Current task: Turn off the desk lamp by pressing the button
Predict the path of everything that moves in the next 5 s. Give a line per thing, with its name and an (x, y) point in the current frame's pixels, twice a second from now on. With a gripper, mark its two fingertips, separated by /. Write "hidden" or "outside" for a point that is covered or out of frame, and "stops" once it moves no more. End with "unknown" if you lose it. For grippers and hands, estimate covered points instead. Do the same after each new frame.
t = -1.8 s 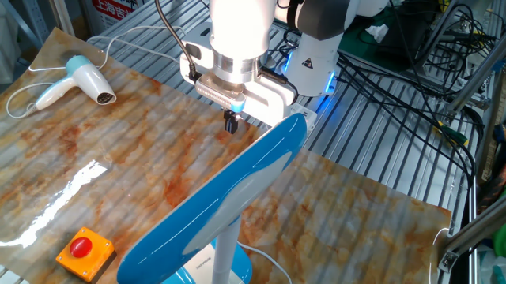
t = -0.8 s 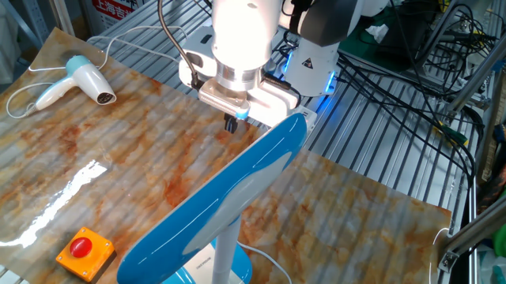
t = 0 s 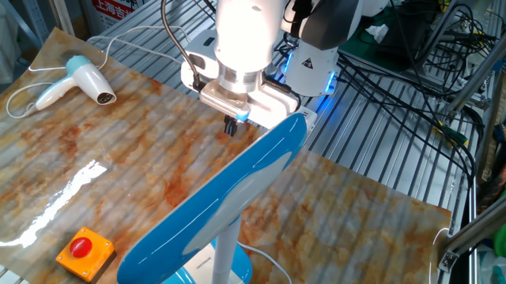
robot gripper: (226, 133)/(232, 136) (227, 133)/(232, 136) (221, 143)/(226, 146) (213, 155)/(219, 158) (205, 171)/(210, 174) (200, 181)/(205, 184) (200, 184)/(205, 187) (198, 184)/(203, 187) (201, 190)/(206, 194) (198, 200)/(202, 203) (193, 211)/(197, 214)

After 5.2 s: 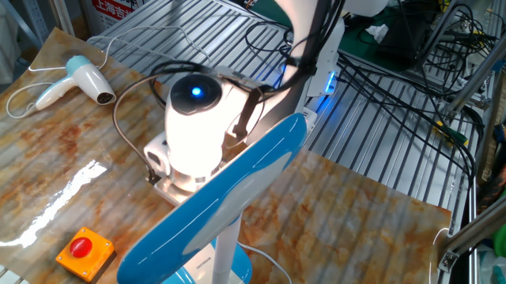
robot gripper: (191, 217)/(195, 220) (186, 223)/(191, 226) (185, 226)/(190, 229) (180, 231)/(185, 234) (181, 233)/(186, 237) (182, 235)/(187, 239) stops

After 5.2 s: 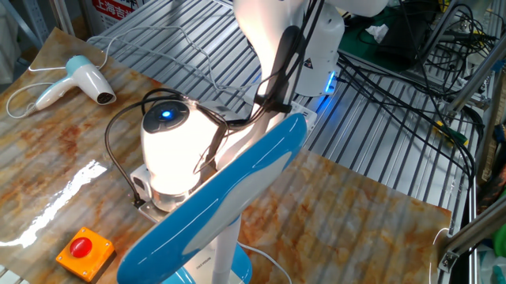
robot gripper: (183, 237)/(187, 240) (183, 236)/(188, 239) (184, 239)/(189, 242) (186, 239)/(191, 242) (182, 234)/(187, 237) (186, 224)/(191, 228) (191, 215)/(195, 219) (194, 201)/(199, 204) (198, 187)/(203, 190) (201, 180)/(206, 183) (202, 173)/(207, 176)

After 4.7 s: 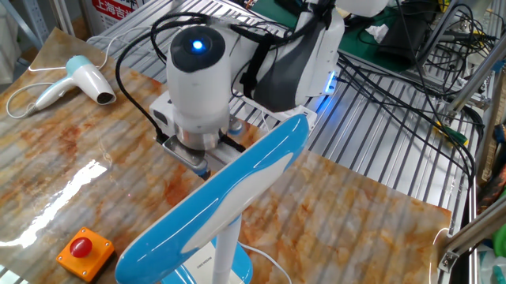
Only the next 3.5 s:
robot gripper: (202, 180)/(206, 183) (202, 168)/(208, 171) (209, 141)/(214, 144) (214, 129)/(220, 132) (218, 110)/(223, 113) (226, 99)/(231, 103) (230, 100)/(236, 103) (230, 103)/(236, 107)

